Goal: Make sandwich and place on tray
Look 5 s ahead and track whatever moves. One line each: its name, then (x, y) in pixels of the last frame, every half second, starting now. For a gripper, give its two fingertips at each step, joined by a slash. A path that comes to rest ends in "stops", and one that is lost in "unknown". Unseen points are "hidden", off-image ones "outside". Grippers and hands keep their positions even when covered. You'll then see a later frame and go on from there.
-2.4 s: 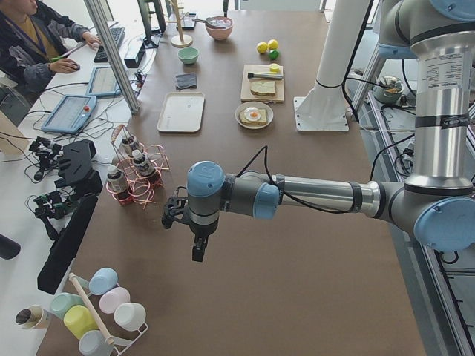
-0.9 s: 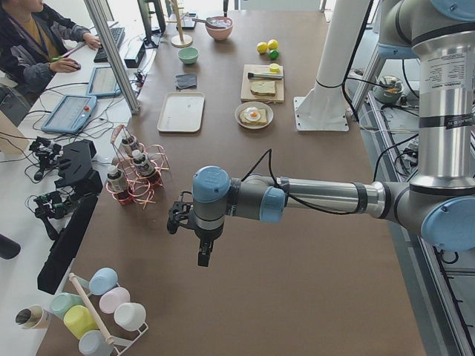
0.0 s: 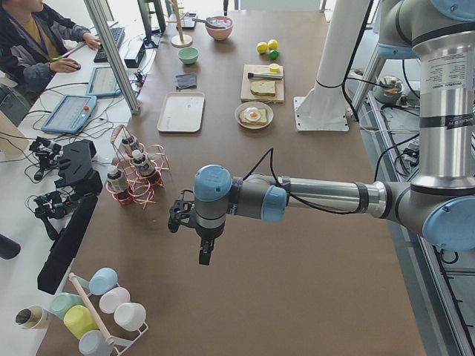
robot's right gripper: (227, 17)/(228, 11) (230, 19)/(231, 14) (237, 30)/(238, 25) (249, 48)/(251, 43) (262, 73)/(263, 66) (267, 86)/(269, 81) (264, 87)/(266, 82) (263, 88)/(265, 82) (264, 88)/(265, 84) (262, 85)/(262, 85) (258, 83)/(258, 82)

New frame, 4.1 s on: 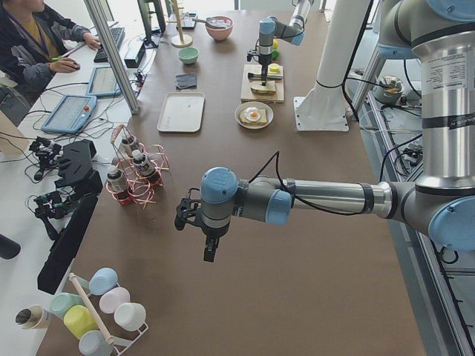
plain bread slice: (263, 87) (260, 86) (257, 86) (256, 96) (255, 106) (254, 111) stops
robot's left gripper: (210, 257)/(216, 231) (211, 255)/(216, 229) (212, 256)/(217, 229) (214, 257)/(219, 231) (217, 259)/(222, 232) (221, 259)/(226, 232) (222, 258)/(226, 232) (217, 243)/(222, 218) (218, 198)/(219, 176) (239, 158)/(237, 140) (257, 139)/(256, 124)
robot's right gripper: (264, 88)/(265, 85) (262, 85)/(262, 84) (258, 83)/(258, 83) (257, 89)/(257, 88) (256, 103)/(256, 103) (255, 107)/(255, 106) (254, 109)/(254, 109) (250, 107)/(252, 103) (242, 93)/(245, 90) (236, 76)/(238, 72) (234, 62)/(235, 57)

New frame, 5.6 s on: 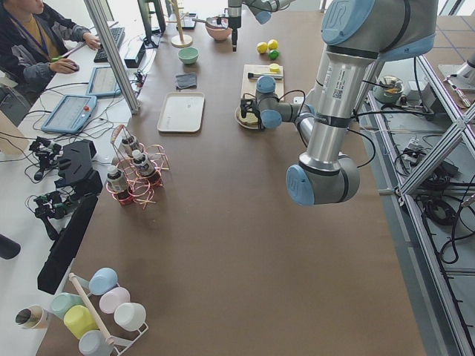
plain bread slice: (253, 113) (253, 113) (253, 113) (253, 113) (250, 112) (245, 110) (224, 107) (200, 104) (181, 103) (177, 106) (178, 107)
round white plate: (254, 115) (254, 115) (254, 115) (253, 115) (252, 113) (247, 112) (226, 109) (202, 105) (184, 104) (179, 107) (180, 109)
bread slice with fried egg: (253, 116) (253, 116) (253, 116) (253, 115) (251, 114) (246, 112) (226, 109) (201, 106) (183, 105) (178, 108) (180, 110)
robot's left gripper: (260, 132)/(259, 124) (258, 131)/(258, 126) (257, 131)/(257, 126) (257, 131)/(256, 127) (256, 129)/(256, 129) (250, 126)/(250, 125) (234, 122)/(234, 122) (202, 119)/(202, 119) (184, 118)/(184, 118) (181, 122)/(181, 121) (183, 122)/(183, 122)

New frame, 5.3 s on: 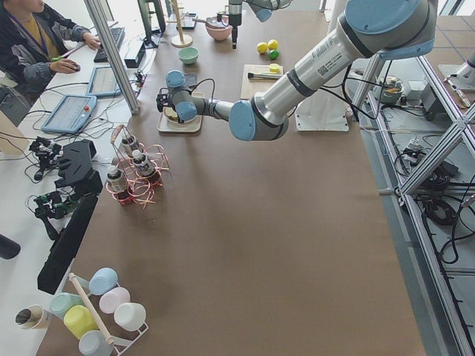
robot's left gripper: (183, 124)/(183, 120) (182, 121)/(182, 112) (183, 125)/(184, 115) (183, 157)/(188, 146) (185, 206)/(195, 191) (199, 243)/(212, 221) (211, 252)/(220, 226) stops
robot's right gripper: (236, 51)/(236, 46) (234, 49)/(235, 44) (230, 38)/(230, 32) (229, 22)/(228, 15) (234, 13)/(232, 6) (238, 9)/(236, 3) stops

